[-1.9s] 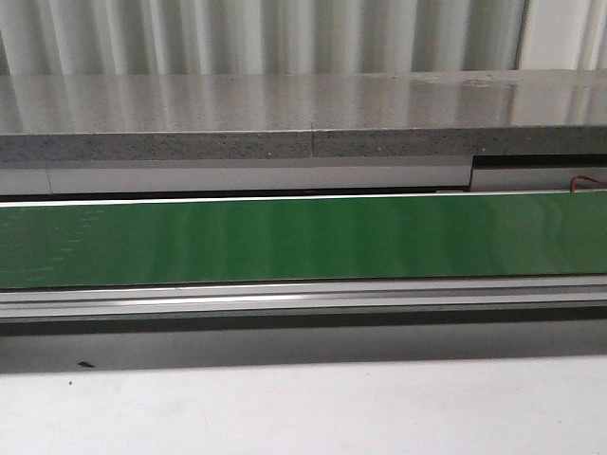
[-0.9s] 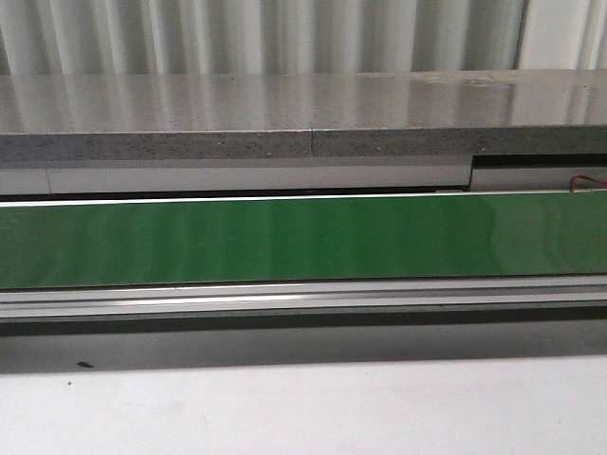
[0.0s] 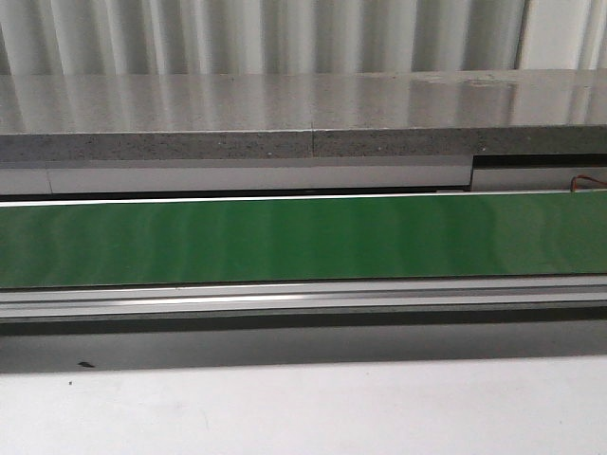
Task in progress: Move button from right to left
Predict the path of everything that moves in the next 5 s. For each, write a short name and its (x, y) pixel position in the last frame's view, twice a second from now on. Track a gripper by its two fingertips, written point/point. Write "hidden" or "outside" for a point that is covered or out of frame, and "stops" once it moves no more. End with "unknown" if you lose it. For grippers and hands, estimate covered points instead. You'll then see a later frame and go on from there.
yellow push button switch: hidden hidden hidden hidden hidden hidden hidden hidden hidden (605, 194) (586, 200)

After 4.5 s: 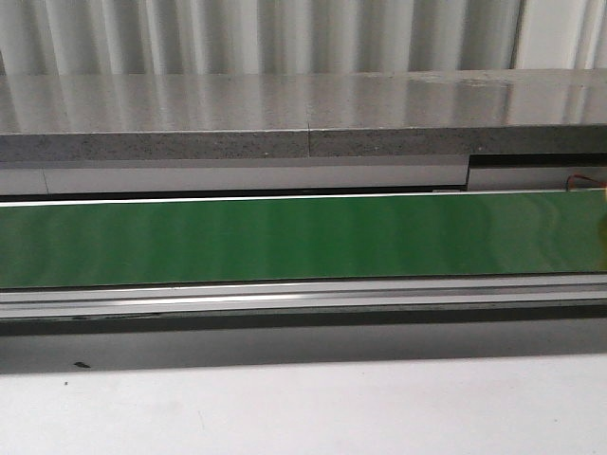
yellow push button switch: (605, 194) (586, 201) (565, 207) (536, 211) (492, 212) (448, 214) (406, 215) (363, 216) (318, 217) (276, 217) (235, 219)
robot's left gripper: outside outside outside outside outside outside outside outside (1, 155)/(90, 138) (136, 182)/(224, 168) (176, 218)/(258, 210)

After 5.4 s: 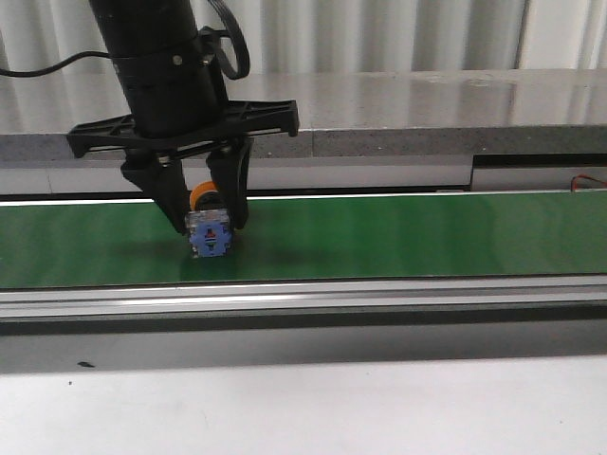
yellow push button switch: (209, 220) (170, 183) hidden hidden hidden hidden hidden hidden hidden hidden hidden
robot's left gripper: (201, 251)/(241, 249) (158, 213)/(195, 209) outside/(6, 178) outside outside outside outside outside outside outside outside

